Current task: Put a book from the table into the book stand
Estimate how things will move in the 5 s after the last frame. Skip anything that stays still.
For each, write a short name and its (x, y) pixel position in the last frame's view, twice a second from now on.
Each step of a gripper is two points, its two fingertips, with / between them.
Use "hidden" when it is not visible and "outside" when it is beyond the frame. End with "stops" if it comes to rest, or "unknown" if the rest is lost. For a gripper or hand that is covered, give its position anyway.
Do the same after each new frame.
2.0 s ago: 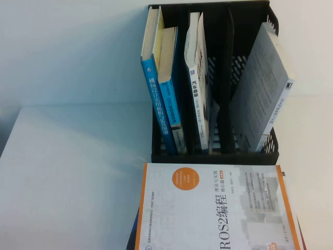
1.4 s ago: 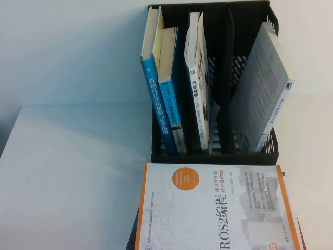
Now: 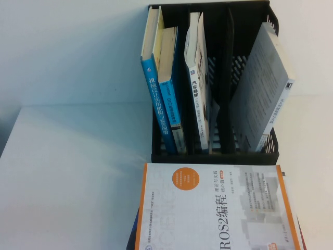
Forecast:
white and orange ROS2 book: (215, 212) (215, 212) (215, 212) (215, 212) (215, 212) (215, 212) (212, 212) (197, 210) (183, 209) (173, 207) (171, 205)
robot's left gripper: outside outside outside outside (40, 163)/(40, 163) (70, 163)/(70, 163) (81, 180)/(81, 180) (73, 194)/(88, 177) (84, 205)/(100, 184) (109, 212)/(117, 189) (131, 218)/(137, 208)
robot's right gripper: outside outside outside outside outside outside (304, 209)/(304, 209) (273, 209)/(273, 209) (248, 211)/(248, 211) stops

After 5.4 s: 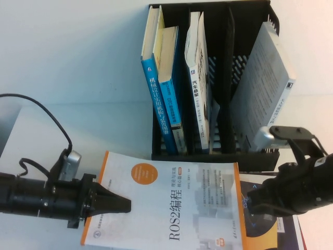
white and orange ROS2 book: (169, 203) (157, 105) (146, 8) (191, 21) (193, 31) (196, 30) (199, 41) (199, 68) (198, 82) (200, 83) (205, 82)
robot's left gripper: (127, 206)/(129, 202) (104, 133)/(107, 130) outside outside outside outside (184, 0)/outside (194, 41)/(201, 41) (180, 53)/(186, 52) (159, 41)/(184, 40) (144, 8)/(145, 8)
robot's right gripper: (252, 206)/(252, 206) (265, 186)/(265, 186) (268, 185)/(268, 185) (273, 195)/(273, 195) (278, 199)/(278, 199) (278, 195)/(278, 195) (279, 195)/(279, 195) (281, 202)/(281, 202) (281, 203)/(281, 203) (283, 203)/(283, 203) outside

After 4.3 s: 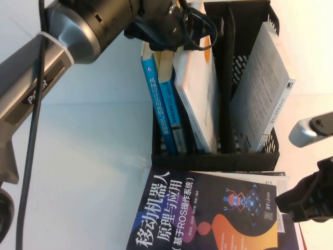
white and orange ROS2 book: (198, 83) (203, 82) (207, 82) stops
robot's left gripper: (173, 43)/(192, 41) (149, 27)/(151, 28) (133, 73)/(133, 73) (107, 184)/(107, 184) (105, 186)/(105, 186) (39, 188)/(39, 188) outside outside stops
robot's right gripper: (281, 203)/(281, 203) (296, 182)/(296, 182) outside outside outside outside outside outside outside outside outside

